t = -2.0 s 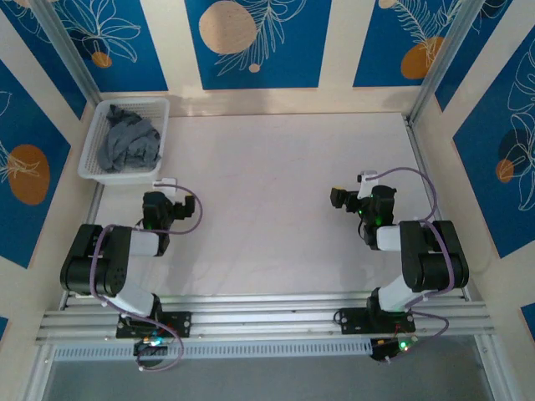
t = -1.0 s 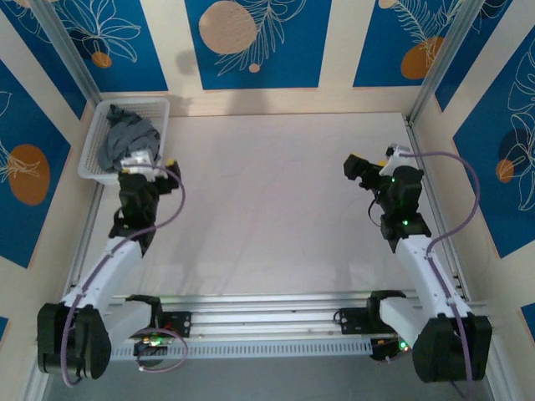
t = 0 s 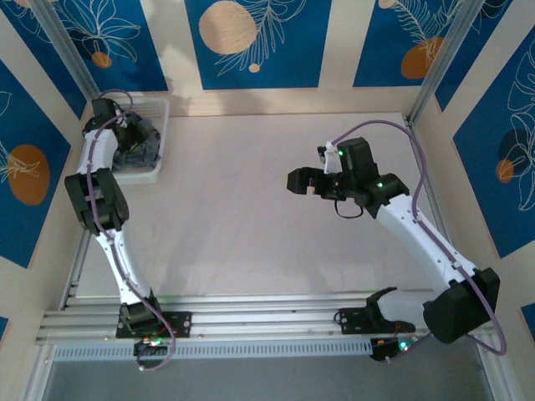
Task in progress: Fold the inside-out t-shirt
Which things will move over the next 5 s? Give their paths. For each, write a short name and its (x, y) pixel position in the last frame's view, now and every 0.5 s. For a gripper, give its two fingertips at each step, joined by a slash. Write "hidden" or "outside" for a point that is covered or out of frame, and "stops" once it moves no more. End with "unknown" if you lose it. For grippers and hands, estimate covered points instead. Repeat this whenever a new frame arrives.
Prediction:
gray t-shirt: (131, 142) (156, 88) (275, 195) (282, 205) (283, 206) (308, 198) (308, 200) (310, 200) (285, 184) (260, 169) (270, 183)
robot's left gripper: (140, 144)/(147, 137) (160, 29)/(160, 29) (221, 152)/(228, 151) (224, 186)/(239, 186) (238, 203)/(238, 203) (220, 177)/(229, 175) (233, 199)/(248, 197) (239, 185)/(239, 185) (140, 84)/(140, 84) (160, 100)/(160, 100) (241, 117)/(255, 117)
robot's right gripper: (288, 182)/(312, 186) (295, 172)/(319, 176) (301, 176)/(326, 183) (298, 200)/(324, 205) (308, 203)/(308, 203) (339, 205)/(345, 209) (288, 198)/(308, 199) (292, 202)/(292, 202) (366, 122)/(366, 122) (357, 122)/(358, 122) (305, 145)/(305, 145)

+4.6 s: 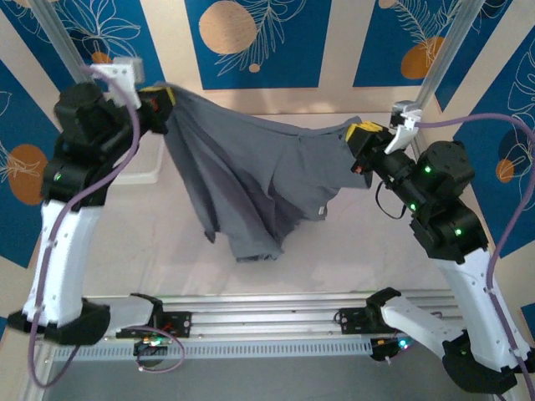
gray t-shirt: (255, 166) (273, 188) (292, 209) (300, 217) (294, 205) (288, 193) (276, 236) stops
robot's left gripper: (170, 90)/(171, 90) (239, 125)/(255, 126) (233, 216)/(249, 221) (254, 257)/(262, 258) (252, 176)/(252, 176) (170, 113)/(170, 113) (216, 152)/(216, 152) (215, 174)/(231, 171) (232, 236)/(248, 232) (246, 229)/(246, 229) (242, 226)/(242, 226)
robot's right gripper: (351, 122)/(351, 122) (323, 135)/(323, 135) (361, 153)/(361, 154) (359, 154)/(359, 154) (372, 131)/(372, 131) (440, 107)/(440, 107) (353, 146)/(354, 146) (327, 193)/(339, 197) (300, 215)/(307, 218) (312, 211)/(326, 218) (313, 220)/(314, 220)

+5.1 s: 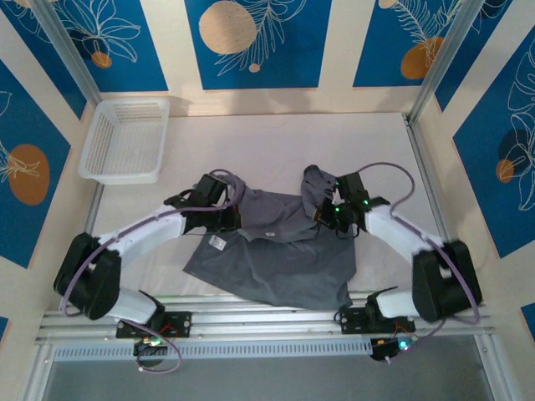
gray t-shirt: (278, 239) (276, 226) (271, 220) (266, 216) (260, 212) (253, 208) (245, 204) (239, 201) stops
robot's left gripper: (240, 225)/(240, 225) (241, 134)/(242, 134) (214, 147)/(234, 142) (250, 189)/(263, 190) (222, 159)/(222, 159) (198, 172)/(208, 166) (213, 174)/(230, 179) (205, 182)/(224, 189) (240, 218)/(254, 240) (270, 240)/(278, 255) (275, 234)/(278, 240)
robot's right gripper: (317, 218)/(317, 218) (318, 135)/(320, 136) (338, 150)/(354, 156) (334, 181)/(339, 184) (305, 171)/(305, 171) (308, 180)/(320, 184) (264, 256)/(277, 251) (272, 253)/(272, 253) (293, 232)/(293, 232) (285, 232)/(285, 232) (286, 231)/(286, 231)

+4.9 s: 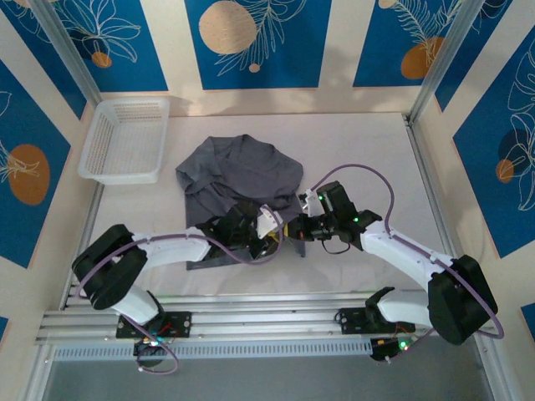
gray t-shirt: (241, 200) (241, 200) (241, 200) (241, 200) (241, 200) (241, 199) (242, 199) (244, 200) (250, 203) (253, 204) (257, 202)
robot's left gripper: (274, 235)/(279, 243) (274, 234)/(278, 241) (270, 231)/(276, 239) (266, 231)/(272, 239) (275, 239)/(275, 239) (277, 223)/(277, 223) (268, 225)/(271, 228) (261, 213)/(280, 233) (258, 225)/(274, 248) (254, 211)/(268, 221) (261, 205)/(261, 206)
robot's right gripper: (286, 231)/(286, 231) (287, 231)/(287, 231) (288, 233)/(288, 233) (288, 234)/(288, 234) (290, 233)/(290, 233) (281, 238)/(297, 223) (270, 225)/(270, 225) (281, 233)/(282, 232) (283, 198)/(284, 198) (282, 198)/(282, 198) (271, 248)/(275, 237)

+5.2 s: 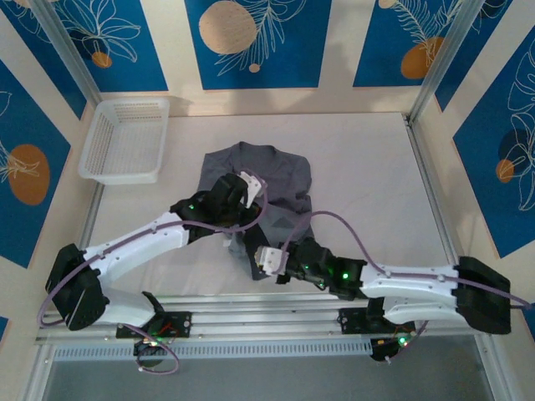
gray t-shirt: (258, 201) (259, 202) (265, 200) (272, 187) (276, 176) (278, 166) (271, 160) (253, 181) (249, 193) (261, 201) (275, 208)
robot's left gripper: (259, 209)/(259, 210) (255, 205)/(256, 205) (279, 167)/(279, 167) (304, 142)/(304, 142) (316, 130)/(316, 130) (335, 137)/(335, 137) (333, 142)/(334, 142) (327, 147)/(328, 147) (306, 156)/(306, 156) (207, 152)/(207, 152) (212, 215)/(226, 211)
robot's right gripper: (258, 255)/(258, 252) (264, 216)/(264, 216) (271, 179)/(271, 179) (265, 188)/(265, 188) (252, 181)/(252, 181) (245, 179)/(245, 179) (235, 176)/(249, 177) (219, 203)/(244, 197) (241, 216)/(241, 216) (265, 199)/(265, 199) (284, 161)/(284, 161)

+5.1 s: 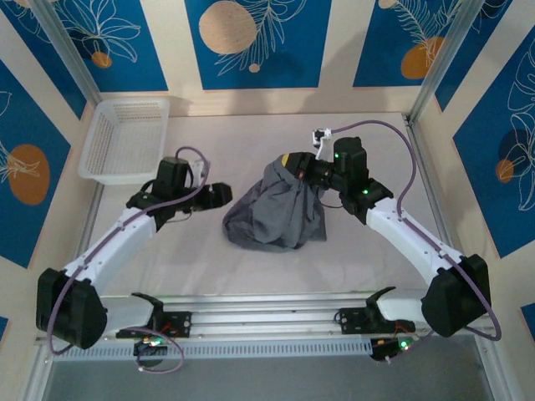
gray t-shirt: (278, 210) (270, 213) (260, 221) (257, 222) (257, 219) (259, 218) (260, 216) (259, 221) stops
robot's left gripper: (217, 199)/(232, 196) (267, 183)/(268, 182) (248, 170)/(248, 170) (260, 176)/(260, 176) (238, 172)/(238, 172) (238, 184)/(251, 190) (270, 195)/(270, 195) (270, 193)/(270, 194) (268, 194)/(268, 194) (233, 209)/(244, 208) (252, 182)/(267, 198)
robot's right gripper: (284, 159)/(284, 159) (283, 156)/(284, 157) (318, 218)/(326, 227) (259, 210)/(271, 200) (266, 183)/(267, 183) (278, 167)/(278, 167) (280, 163)/(280, 163) (304, 184)/(311, 196) (280, 190)/(281, 191) (283, 177)/(283, 177) (278, 182)/(278, 182)

